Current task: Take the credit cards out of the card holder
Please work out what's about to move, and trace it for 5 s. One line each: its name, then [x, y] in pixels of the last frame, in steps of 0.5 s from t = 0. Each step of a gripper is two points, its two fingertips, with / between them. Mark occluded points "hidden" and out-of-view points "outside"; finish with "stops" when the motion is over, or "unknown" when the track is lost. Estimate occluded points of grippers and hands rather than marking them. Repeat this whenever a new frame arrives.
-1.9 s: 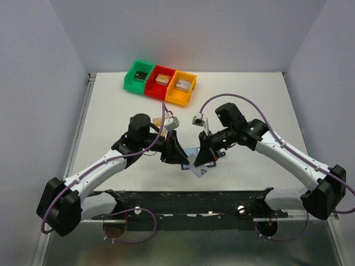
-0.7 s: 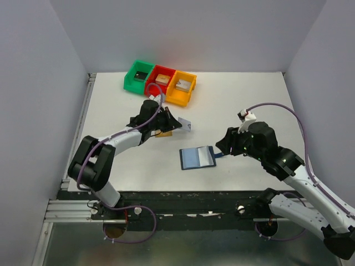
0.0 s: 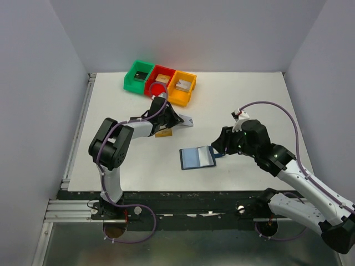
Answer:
robot's left gripper: [183, 120]/[183, 120] [181, 122]/[184, 120] [177, 122]/[180, 120] [163, 118]/[170, 115] [154, 146]/[170, 141] [161, 149]/[176, 146] [165, 150]/[176, 148] [172, 153]/[182, 152] [178, 154]/[189, 154] [179, 155]/[190, 156] [184, 156]/[194, 157]
robot's right gripper: [212, 144]/[221, 142] [211, 144]/[220, 142] [211, 144]/[220, 142] [211, 144]/[223, 143] [220, 153]/[232, 154] [218, 155]/[226, 157] [217, 155]/[218, 155] [216, 161]/[217, 161] stops

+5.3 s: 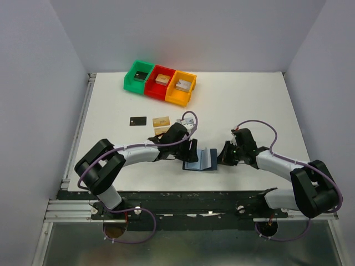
robot's left gripper: [189, 157]/[199, 160] [192, 157]/[201, 161] [204, 154]/[213, 160] [203, 157]/[212, 163] [193, 154]/[203, 159] [194, 152]/[207, 158] stops

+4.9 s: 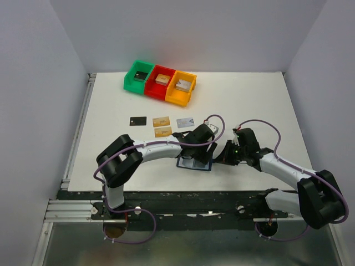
robot's left gripper: [196, 153]/[209, 160] [193, 152]/[206, 158] [189, 150]/[203, 157] [185, 149]/[199, 155] [173, 149]/[188, 152] [168, 148]/[181, 149] [184, 148]/[188, 149] [182, 153]/[184, 153] [181, 154]/[182, 154] [179, 153]/[180, 153] [185, 151]/[186, 151]
robot's right gripper: [216, 160]/[216, 160] [216, 161]/[216, 161] [216, 161]/[216, 161] [216, 160]/[216, 161] [216, 161]/[219, 162] [213, 148]/[217, 149] [195, 153]/[198, 154] [193, 156]/[197, 157] [193, 155]/[197, 156] stops

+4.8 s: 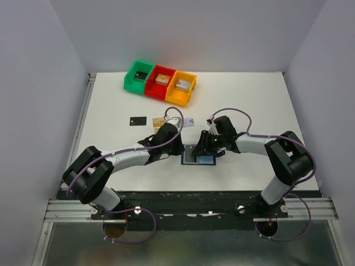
robot's right gripper: [193, 153]/[198, 154] [193, 152]/[198, 154] [192, 152]/[197, 153] [191, 152]/[195, 154] [191, 154]/[193, 155] [191, 154]/[192, 155] [190, 153]/[192, 154] [188, 154]/[191, 155] [187, 155]/[190, 157] [189, 155]/[191, 157] [190, 154]/[193, 156]

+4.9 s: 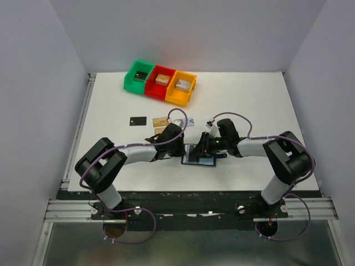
black credit card: [194, 154] [197, 152] [199, 151] [204, 151] [209, 146] [203, 152] [197, 159] [197, 162] [183, 151] [148, 129] [138, 129]
robot's left gripper: [185, 152]/[185, 152] [185, 153]/[185, 153] [185, 153]/[185, 153] [185, 153]/[185, 153] [182, 152]/[185, 152] [179, 129]/[191, 134] [187, 145]/[187, 156] [191, 156]/[190, 160] [178, 145]/[178, 145] [143, 130]/[143, 130] [135, 128]/[135, 128]
robot's right gripper: [190, 155]/[193, 156] [192, 154]/[195, 155] [196, 154]/[198, 155] [201, 154]/[201, 154] [209, 152]/[209, 152] [203, 153]/[203, 153] [197, 166]/[197, 166] [197, 165]/[197, 165] [200, 152]/[210, 146] [211, 148]/[223, 146] [206, 149]/[218, 147]

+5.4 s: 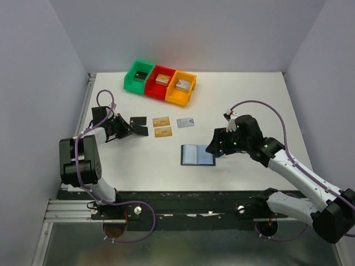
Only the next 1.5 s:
robot's left gripper: [136, 131]/[136, 130] [129, 136]/[136, 130] [112, 129]/[127, 119] [118, 145]/[134, 134]
robot's right gripper: [206, 149]/[218, 147] [206, 151]/[218, 148] [215, 146]/[228, 144] [225, 145]/[239, 144]

